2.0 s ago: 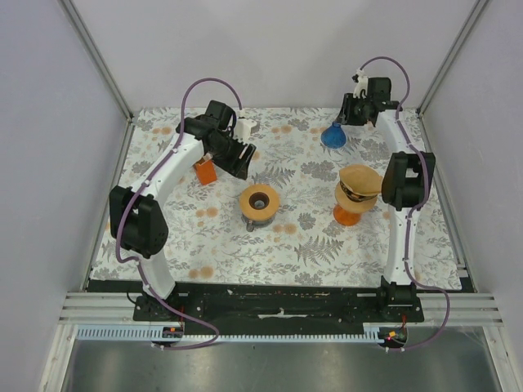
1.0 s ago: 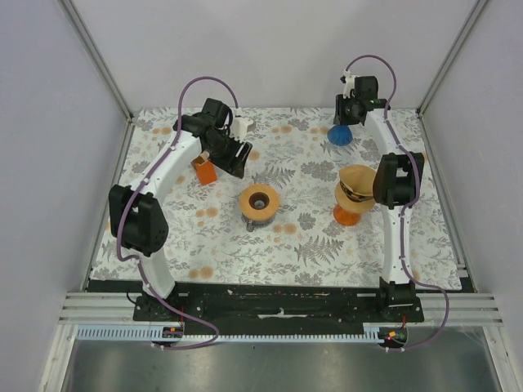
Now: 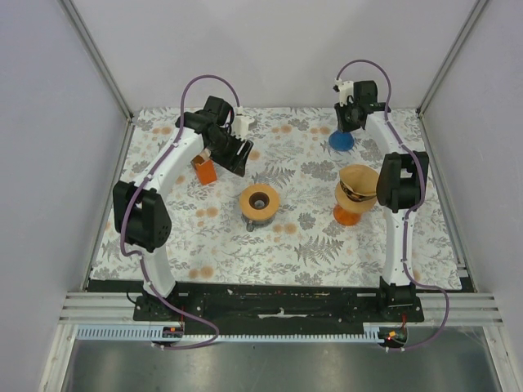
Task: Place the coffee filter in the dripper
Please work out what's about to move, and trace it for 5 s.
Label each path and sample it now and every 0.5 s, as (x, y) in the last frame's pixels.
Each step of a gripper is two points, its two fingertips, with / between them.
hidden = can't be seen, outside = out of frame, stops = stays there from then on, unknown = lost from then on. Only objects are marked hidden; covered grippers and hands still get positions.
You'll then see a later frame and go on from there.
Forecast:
blue ribbed dripper cone: (342, 140) (341, 121) (329, 109) (283, 116) (254, 130) (248, 131) hidden hidden (244, 174) (256, 176) (260, 184)
robot's left gripper: (231, 167)/(243, 175) (229, 166)/(242, 174) (222, 142)/(237, 150) (231, 118)/(244, 125) (242, 130)/(247, 132) (243, 136)/(243, 136) (239, 188)/(239, 188) (236, 193)/(236, 193) (240, 177)/(238, 203) (214, 143)/(233, 162) (238, 179)/(251, 182)
robot's right gripper: (340, 130)/(343, 128) (341, 127)/(341, 127) (352, 85)/(352, 85) (296, 107)/(296, 107) (267, 122)/(267, 122) (260, 134)/(269, 124) (275, 137)/(291, 125) (244, 171)/(257, 159) (252, 168)/(252, 168) (265, 167)/(265, 167) (266, 179)/(266, 179)

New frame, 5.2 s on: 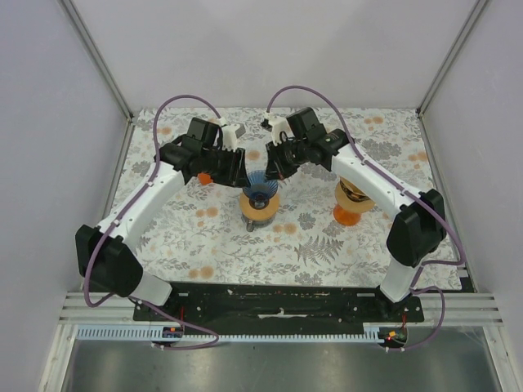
brown paper coffee filter: hidden hidden (196, 152) (196, 152) (196, 152) hidden (196, 151) (199, 149) (205, 150) (214, 153) (215, 157)
orange coffee filter box: (200, 161) (200, 161) (200, 161) (200, 161) (200, 161) (200, 161) (201, 161) (202, 160) (207, 158) (212, 159) (213, 161)
robot's left gripper: (241, 183)/(249, 185) (246, 185)/(246, 185) (249, 190)/(249, 190) (250, 192)/(250, 192) (249, 188)/(251, 189) (241, 171)/(253, 175) (169, 138)/(191, 134) (189, 158)/(192, 158) (194, 148)/(194, 148) (203, 151)/(203, 151) (209, 154)/(209, 154)
robot's right gripper: (265, 179)/(265, 179) (263, 181)/(263, 181) (266, 186)/(266, 186) (266, 187)/(266, 187) (265, 186)/(268, 184) (260, 180)/(270, 172) (268, 168)/(281, 159) (271, 173)/(283, 164) (265, 169)/(276, 159) (215, 142)/(223, 135) (218, 156)/(226, 152)

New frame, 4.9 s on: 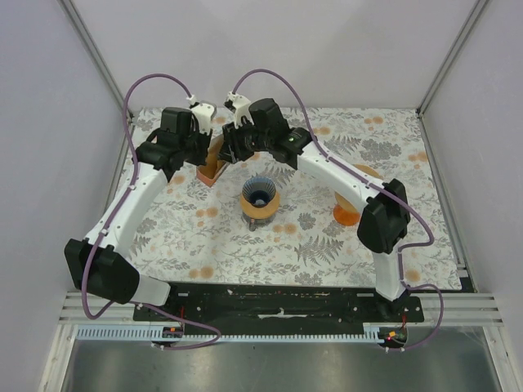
brown paper coffee filter: (214, 156) (217, 159) (219, 158) (227, 155) (241, 156) (249, 160) (249, 162) (248, 164) (245, 154) (250, 148) (253, 147)
orange coffee filter box: (212, 161) (214, 162) (214, 165) (209, 170) (202, 172) (206, 176) stops
robot's left gripper: (207, 153)/(207, 153) (213, 154)/(213, 154) (212, 153)/(212, 153) (203, 160)/(203, 160) (193, 169)/(193, 169) (184, 152)/(203, 157) (227, 150)/(239, 166) (245, 165)/(245, 165) (243, 158)/(243, 158) (246, 157)/(246, 157) (239, 152)/(247, 156)
robot's right gripper: (218, 157)/(225, 152) (220, 156)/(229, 152) (224, 154)/(224, 154) (237, 130)/(237, 130) (256, 137)/(256, 137) (261, 142)/(261, 142) (260, 145)/(260, 145) (257, 148)/(260, 146) (252, 152)/(265, 146) (251, 145)/(261, 141) (262, 147)/(262, 147)

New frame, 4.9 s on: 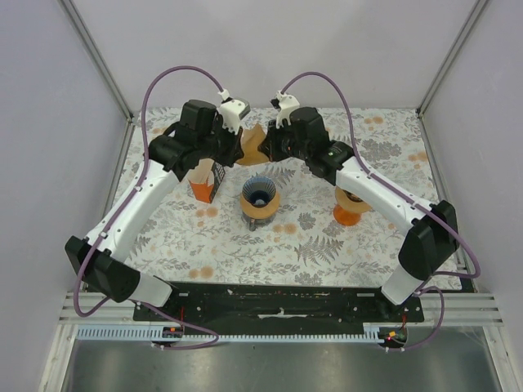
brown paper coffee filter: (253, 146) (253, 150) (255, 146) (254, 155) (254, 166) (254, 176) (256, 185) stops
robot's left gripper: (243, 154)/(243, 154) (241, 146)/(253, 153) (241, 142)/(241, 142) (246, 149)/(246, 149) (247, 157)/(247, 157) (248, 177)/(248, 177) (248, 183)/(248, 183) (241, 170)/(253, 179) (229, 168)/(242, 173) (229, 182)/(241, 184) (232, 185)/(241, 185)
robot's right gripper: (260, 147)/(260, 147) (260, 156)/(260, 156) (268, 151)/(268, 151) (259, 154)/(265, 150) (266, 157)/(266, 157) (266, 179)/(267, 179) (266, 175)/(272, 171) (262, 176)/(264, 175) (252, 184)/(252, 184) (254, 196)/(254, 196) (254, 198)/(254, 198)

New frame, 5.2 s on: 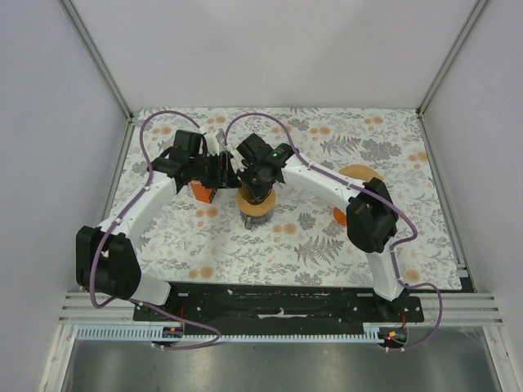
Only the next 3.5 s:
robot's left gripper: (231, 185)/(241, 185) (239, 183)/(239, 183) (240, 184)/(240, 184) (235, 181)/(242, 182) (218, 160)/(232, 162) (155, 147)/(173, 143) (147, 162)/(166, 156) (147, 176)/(166, 170)
robot's right gripper: (254, 198)/(254, 198) (252, 195)/(252, 195) (259, 174)/(259, 174) (300, 141)/(307, 137) (357, 129)/(387, 126) (399, 142)/(426, 151) (400, 154)/(426, 164) (399, 155)/(426, 164)

